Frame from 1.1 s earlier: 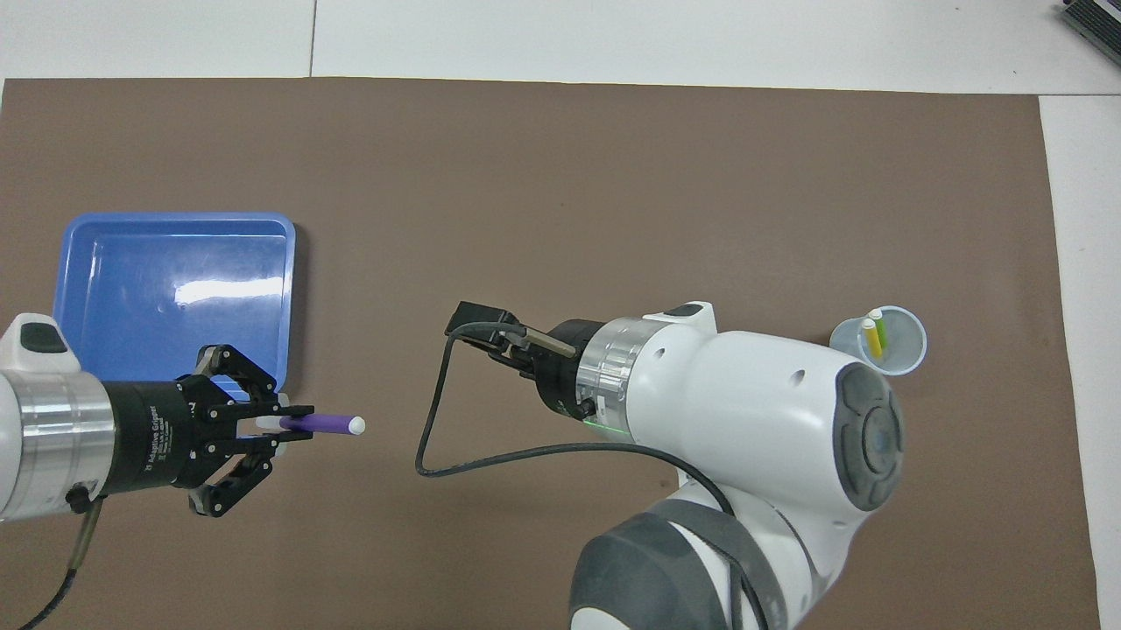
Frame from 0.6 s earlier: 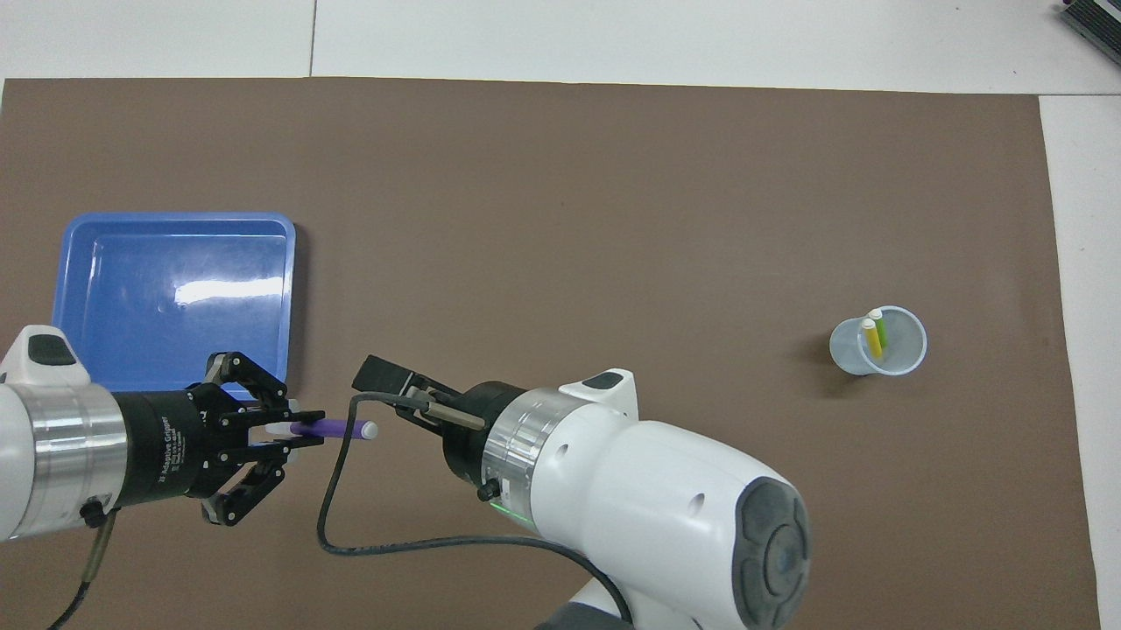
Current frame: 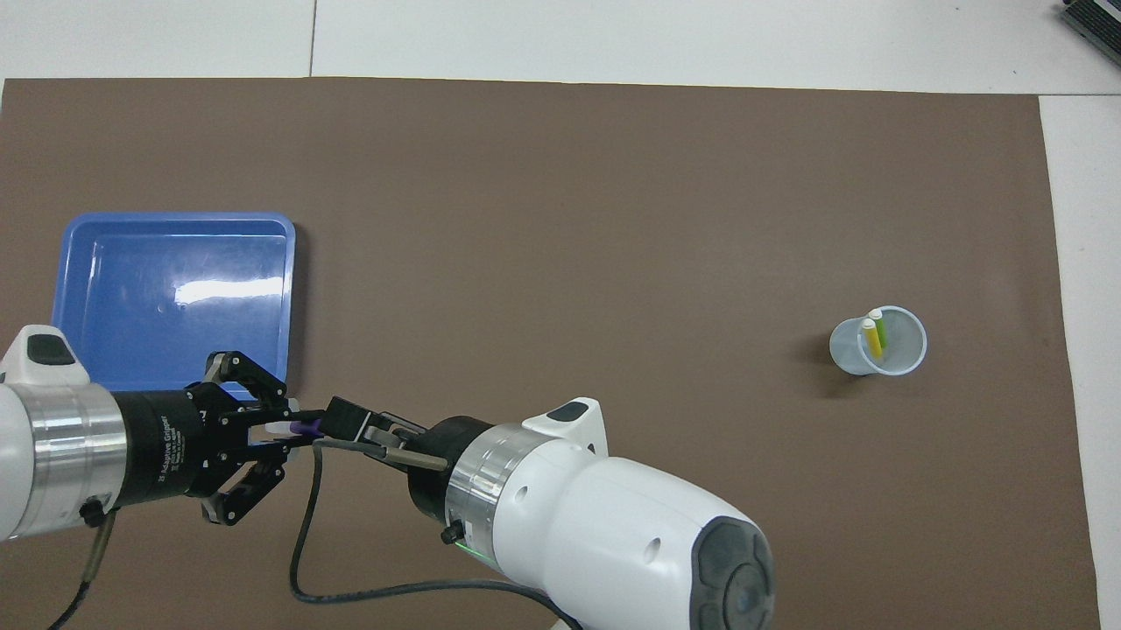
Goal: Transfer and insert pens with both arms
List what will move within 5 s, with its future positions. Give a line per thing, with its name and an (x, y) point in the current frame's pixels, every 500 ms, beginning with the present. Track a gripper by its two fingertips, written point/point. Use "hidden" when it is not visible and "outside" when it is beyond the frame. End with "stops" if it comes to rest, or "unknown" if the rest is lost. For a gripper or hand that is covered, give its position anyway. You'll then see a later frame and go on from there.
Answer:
purple pen: (322, 429) (322, 429) (323, 429) (326, 429) (349, 424) (510, 363) (714, 373) (885, 373) hidden hidden (872, 343)
robot's left gripper: (314, 414)/(314, 433) (314, 414)/(314, 433) (317, 415)/(316, 434) (318, 415)/(318, 433) (300, 372)/(304, 456) (286, 362)/(281, 458) (213, 391)/(159, 459) (124, 410)/(36, 438) (75, 363)/outside (61, 344)/outside (59, 318)/outside
robot's right gripper: (404, 442)/(331, 413) (384, 433)/(341, 415) (365, 424)/(344, 416) (360, 423)/(344, 416) (375, 417)/(358, 411) (531, 347)/(516, 345) (719, 353)/(704, 356) (914, 349)/(902, 358) (920, 327)/(909, 337) (905, 321)/(894, 331) (917, 300)/(872, 341)

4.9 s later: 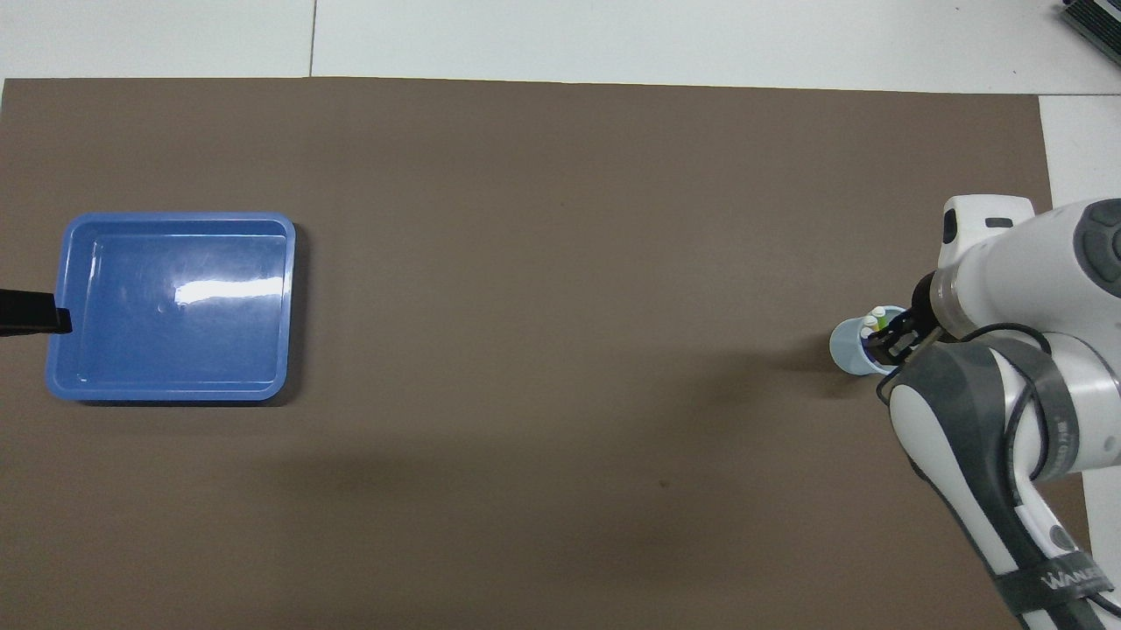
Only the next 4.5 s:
robot's left gripper: (58, 321)/outside (88, 302)/outside (139, 295)/(46, 308) (156, 272)/(60, 281) (148, 272)/(48, 280) (153, 278)/(55, 286) (148, 278)/(49, 286) stops
robot's right gripper: (916, 303)/(876, 339) (941, 317)/(881, 369) (951, 318)/(890, 370) (924, 308)/(850, 347) (914, 286)/(834, 312) (916, 285)/(837, 309) (917, 284)/(838, 309) (924, 290)/(845, 314) (948, 296)/(867, 317) (951, 295)/(870, 317)

